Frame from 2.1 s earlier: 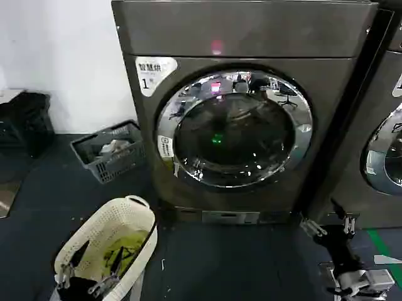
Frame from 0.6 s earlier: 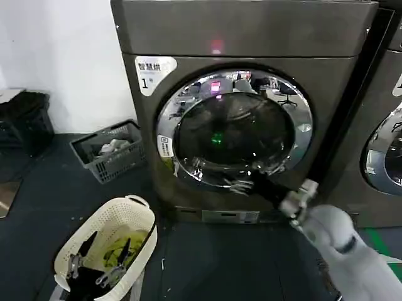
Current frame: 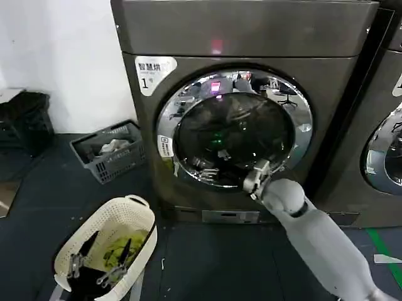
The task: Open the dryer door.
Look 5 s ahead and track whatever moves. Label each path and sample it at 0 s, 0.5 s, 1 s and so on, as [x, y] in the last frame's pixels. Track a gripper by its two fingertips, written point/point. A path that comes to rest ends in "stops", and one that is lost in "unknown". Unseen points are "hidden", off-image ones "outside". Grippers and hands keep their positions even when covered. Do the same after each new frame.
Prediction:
round glass dryer door: [235, 129] [235, 129] [235, 129] [235, 130] [234, 136] [237, 151] [245, 167] [256, 180] [262, 185] [271, 191] [320, 201]
left gripper: [99, 230]/[131, 238] [101, 234]/[133, 242] [102, 231]/[133, 239] [99, 221]/[129, 229] [103, 203]/[126, 212] [111, 192]/[132, 199] [130, 180]/[148, 191] [161, 177]/[177, 190] [189, 179]/[205, 194] [221, 189]/[236, 210] [265, 203]/[277, 231]
right gripper: [188, 171]/[203, 149] [168, 162]/[185, 144] [159, 163]/[176, 147] [156, 168]/[172, 150] [163, 188]/[175, 164] [182, 223]/[185, 190] [206, 255]/[207, 218] [251, 257]/[247, 220] [317, 227]/[324, 201] outside outside

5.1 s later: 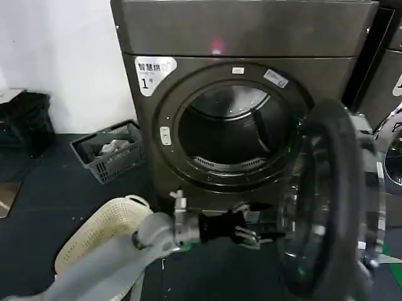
round glass dryer door: [332, 204] [363, 204] [378, 197] [384, 186] [383, 173] [383, 168] stops
left gripper: [274, 206]/[286, 235] [304, 193]/[319, 221] [327, 177]/[344, 203] [330, 165]/[349, 190] [315, 147]/[335, 174] [270, 147]/[290, 174] [202, 174]/[219, 197] [141, 203]/[153, 224] [98, 221]/[105, 245] [89, 230]/[95, 254] [88, 232]/[91, 257]

